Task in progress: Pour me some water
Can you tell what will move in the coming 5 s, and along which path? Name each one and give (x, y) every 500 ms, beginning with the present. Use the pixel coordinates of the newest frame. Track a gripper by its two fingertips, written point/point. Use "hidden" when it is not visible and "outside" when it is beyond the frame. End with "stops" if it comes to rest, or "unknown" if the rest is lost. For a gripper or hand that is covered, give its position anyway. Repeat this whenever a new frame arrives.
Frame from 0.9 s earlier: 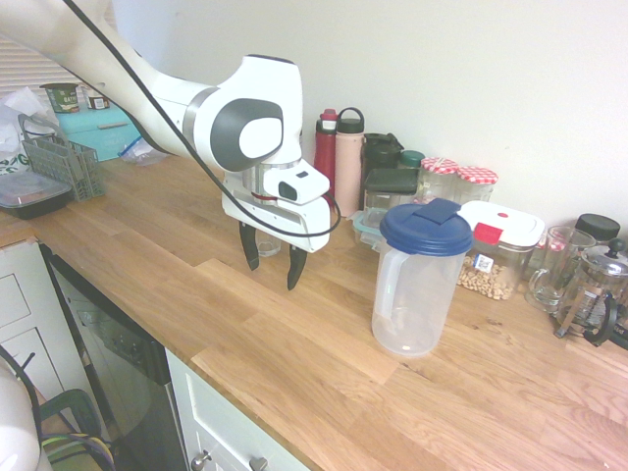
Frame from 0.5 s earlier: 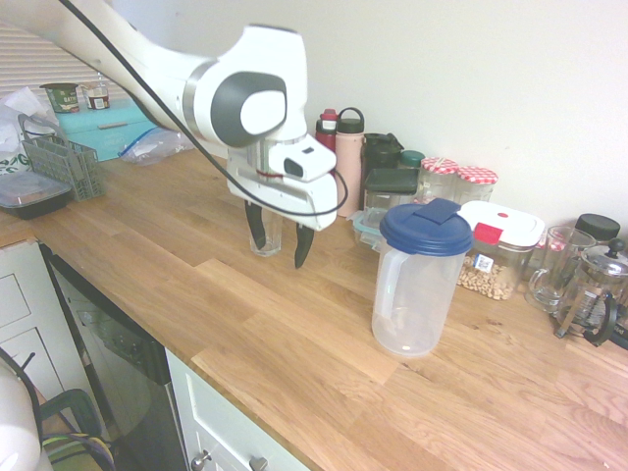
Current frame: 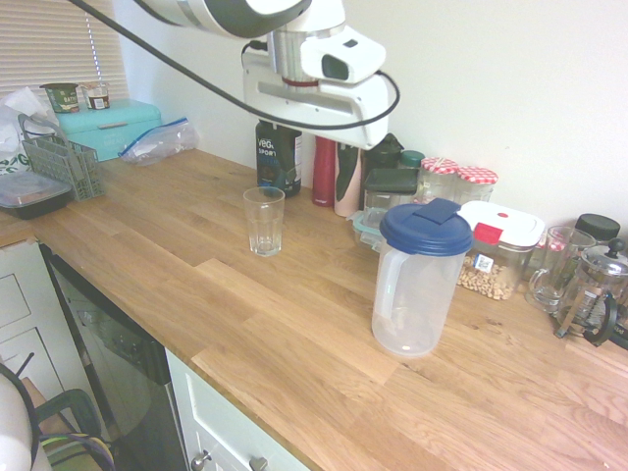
clear pitcher with blue lid: (417, 278) (417, 278) (417, 278) (417, 278) (409, 273) (377, 254) (346, 235) (301, 218) (263, 205) (275, 201) (291, 201)
gripper: (340, 192)/(296, 176) (399, 218)/(341, 199) (414, 276)/(357, 253) (403, 303)/(360, 283) (399, 289)/(374, 279) (390, 288)/(384, 285) (373, 246)/(366, 243) (299, 205)/(291, 204) (267, 183)/(259, 183) (281, 168)/(275, 170) (299, 165)/(293, 166)

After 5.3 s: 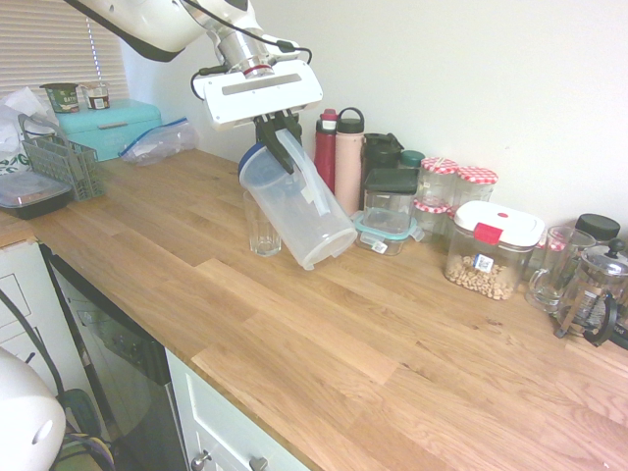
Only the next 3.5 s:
clear pitcher with blue lid: (295, 200) (295, 199) (302, 181) (340, 190) (394, 220) (422, 271) (429, 288) (429, 287)
gripper: (299, 161)/(294, 163) (301, 162)/(296, 164) (300, 142)/(293, 143) (354, 153)/(346, 152) (385, 211)/(378, 209) (408, 278)/(401, 274) (393, 287)/(387, 284) (403, 290)/(397, 286)

